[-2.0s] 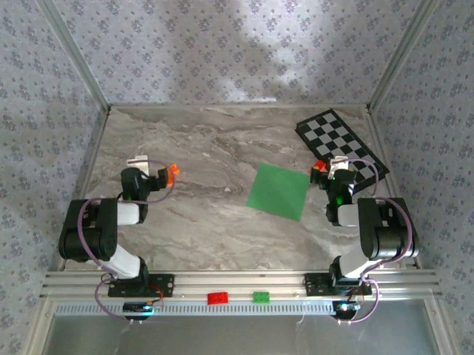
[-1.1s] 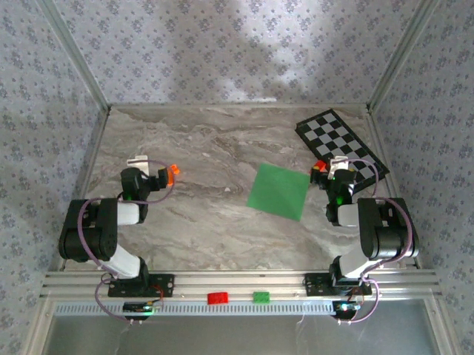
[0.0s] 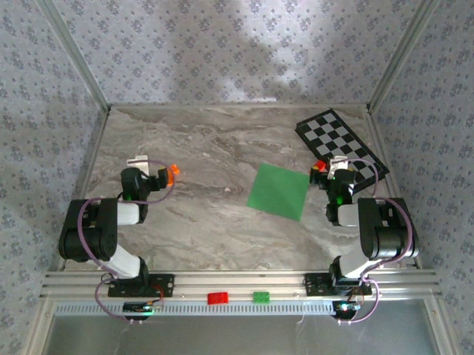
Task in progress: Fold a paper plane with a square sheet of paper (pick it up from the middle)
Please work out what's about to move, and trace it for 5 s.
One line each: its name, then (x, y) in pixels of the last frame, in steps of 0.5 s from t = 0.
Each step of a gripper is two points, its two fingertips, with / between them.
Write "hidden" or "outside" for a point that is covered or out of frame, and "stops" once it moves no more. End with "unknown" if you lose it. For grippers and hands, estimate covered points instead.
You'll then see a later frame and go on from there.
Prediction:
green paper sheet: (278, 192) (278, 192) (278, 192) (265, 198) (251, 204) (238, 210) (235, 213) stops
robot's left gripper: (135, 171)/(160, 168) (132, 166)/(158, 164) (127, 178)/(147, 164) (146, 200)/(164, 185) (152, 204)/(169, 189) (170, 208)/(187, 196) (189, 208)/(212, 202) (219, 200)/(244, 199) (221, 205)/(247, 206) (222, 209)/(247, 211) (221, 210)/(247, 212)
robot's right gripper: (318, 168)/(344, 169) (319, 160)/(346, 162) (300, 156)/(316, 169) (272, 178)/(294, 187) (262, 189)/(284, 195) (231, 205)/(254, 208) (255, 186)/(277, 194) (300, 189)/(318, 204) (293, 195)/(311, 209) stops

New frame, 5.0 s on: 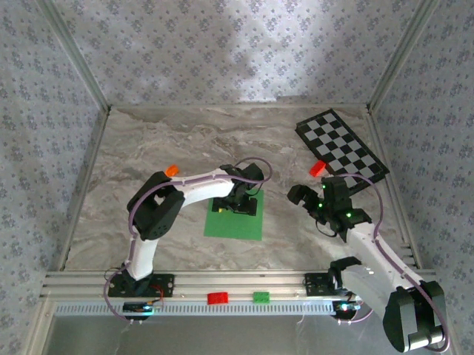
green paper sheet: (235, 213) (235, 213) (235, 212) (242, 207) (252, 200) (248, 206) (242, 207) (239, 208) stops
robot's left gripper: (221, 210)/(247, 212) (223, 210)/(247, 212) (227, 210)/(242, 211) (235, 200)/(244, 198) (245, 200)/(252, 196) (239, 207)/(246, 203) (230, 209)/(243, 203) (222, 209)/(234, 206) stops
robot's right gripper: (291, 194)/(310, 208) (292, 195)/(310, 209) (297, 193)/(315, 208) (307, 191)/(321, 205) (292, 190)/(305, 203) (284, 193)/(298, 205) (277, 196)/(293, 207) (269, 198)/(286, 208) (266, 199)/(283, 209) stops

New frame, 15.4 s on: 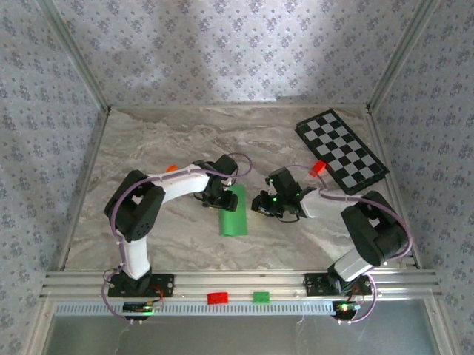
green paper sheet: (233, 210) (233, 210) (234, 210) (240, 211) (246, 212) stops
robot's left gripper: (216, 206)/(231, 209) (216, 206)/(231, 209) (216, 206)/(231, 209) (221, 193)/(235, 192) (236, 190)/(236, 190) (247, 196)/(247, 196) (241, 204)/(241, 204) (236, 206)/(236, 206) (237, 201)/(237, 201) (237, 199)/(237, 199) (238, 196)/(238, 196)
robot's right gripper: (252, 208)/(255, 209) (240, 207)/(241, 207) (240, 209)/(240, 209) (249, 210)/(249, 211) (255, 211)/(256, 211) stops

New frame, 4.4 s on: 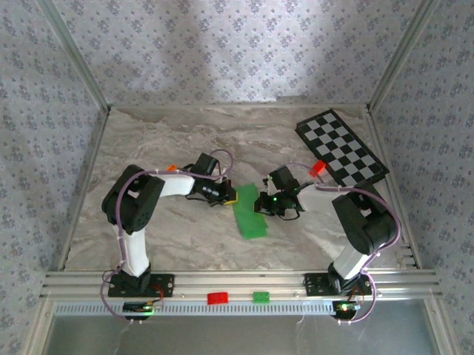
robot's left gripper: (237, 200)/(237, 200) (239, 195)/(239, 195) (233, 191)/(233, 191) (227, 187)/(227, 187) (235, 191)/(235, 191) (240, 205)/(240, 205) (236, 210)/(236, 210) (241, 211)/(241, 211) (236, 220)/(236, 220) (239, 215)/(239, 215) (237, 225)/(238, 225)

